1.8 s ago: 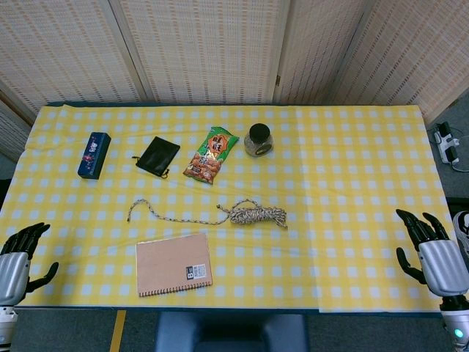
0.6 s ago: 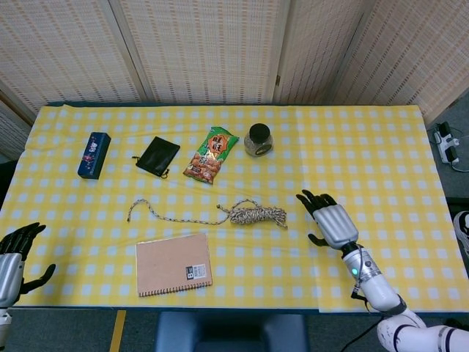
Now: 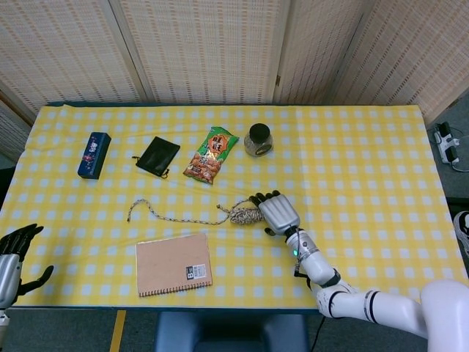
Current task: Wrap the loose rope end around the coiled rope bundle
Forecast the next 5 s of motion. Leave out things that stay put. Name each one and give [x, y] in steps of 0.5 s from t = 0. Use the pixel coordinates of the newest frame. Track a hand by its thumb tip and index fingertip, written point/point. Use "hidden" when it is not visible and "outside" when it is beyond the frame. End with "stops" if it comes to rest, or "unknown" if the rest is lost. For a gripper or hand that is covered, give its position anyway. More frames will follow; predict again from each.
speckled coiled rope: [242, 215] [242, 215] [242, 215] [244, 212] [248, 210] [253, 208] [256, 208] [256, 208] [256, 208] stops
left robot hand: [52, 266]/[43, 227] [51, 268]/[42, 229] [54, 266]/[46, 228] [81, 246]/[80, 216] [123, 225]/[128, 204] [147, 219]/[151, 202] [151, 216]/[153, 202] [143, 212]/[144, 203] [139, 210]/[140, 205] [140, 210]/[141, 206] [140, 205]/[141, 201]
right robot hand: [265, 230]/[250, 198] [261, 226]/[249, 201] [258, 222]/[250, 203] [261, 217]/[254, 200] [266, 213]/[260, 198] [273, 211]/[266, 197] [276, 211]/[270, 197] [276, 211]/[270, 197] [276, 212]/[269, 197] [275, 213]/[269, 198] [272, 214]/[267, 200]

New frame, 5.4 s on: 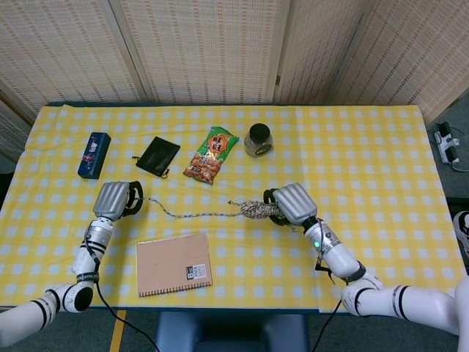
speckled coiled rope: [251, 210] [233, 231] [218, 237] [213, 232] [206, 231] [205, 202] [227, 186] [244, 184] [237, 208] [218, 239] [210, 246]
left robot hand: [141, 201]/[141, 197] [166, 195]/[167, 190] [198, 199]/[199, 195] [195, 207]/[196, 203] [194, 226]/[196, 222] [189, 247]/[191, 243] [165, 239]/[167, 235] [147, 224]/[148, 219] [152, 207]/[153, 203] [174, 197]/[176, 193] [198, 204]/[200, 199]
right robot hand: [270, 216]/[266, 202] [249, 238]/[244, 225] [228, 245]/[224, 231] [218, 238]/[216, 224] [209, 239]/[206, 222] [209, 211]/[211, 195] [231, 193]/[238, 171] [249, 191]/[256, 164] [246, 216]/[245, 193] [231, 248]/[225, 230] [220, 253]/[215, 236]

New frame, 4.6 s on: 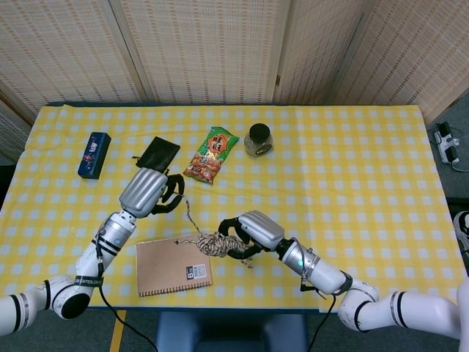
speckled coiled rope: [215, 243] [209, 246] [201, 242] [200, 214] [224, 194] [235, 194] [240, 199] [231, 215] [218, 234] [209, 242] [204, 233]
left robot hand: [180, 197]/[182, 192] [203, 205]/[204, 201] [209, 222]/[212, 217] [213, 244]/[215, 239] [192, 241]/[193, 237] [172, 228]/[173, 223] [160, 216]/[161, 212] [165, 209]/[166, 206] [175, 205]/[177, 201] [186, 203]/[188, 198] [196, 214]/[198, 210]
right robot hand: [229, 252]/[223, 234] [218, 254]/[213, 237] [202, 248]/[202, 230] [207, 226]/[205, 205] [227, 205]/[232, 180] [238, 205]/[242, 179] [245, 210]/[247, 183] [240, 226]/[238, 203] [230, 244]/[224, 224] [220, 251]/[215, 232] [210, 241]/[210, 223]

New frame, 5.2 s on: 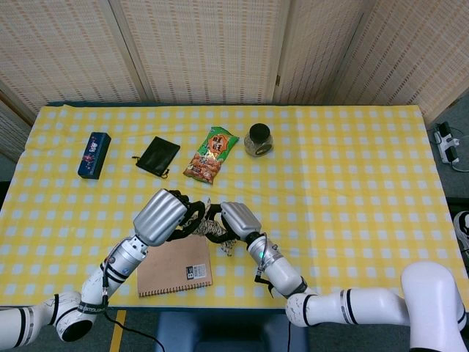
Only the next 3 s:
speckled coiled rope: [204, 229] [198, 233] [197, 220] [203, 205] [219, 202] [244, 199] [261, 197]
left robot hand: [199, 220]/[202, 216] [208, 226]/[210, 221] [212, 232]/[213, 227] [194, 229]/[195, 224] [172, 224]/[178, 211] [131, 215]/[135, 199] [101, 212]/[103, 193]
right robot hand: [207, 235]/[209, 217] [201, 241]/[201, 219] [201, 227]/[198, 208] [210, 218]/[210, 196] [224, 212]/[227, 193] [250, 209]/[252, 189] [266, 208]/[269, 188]

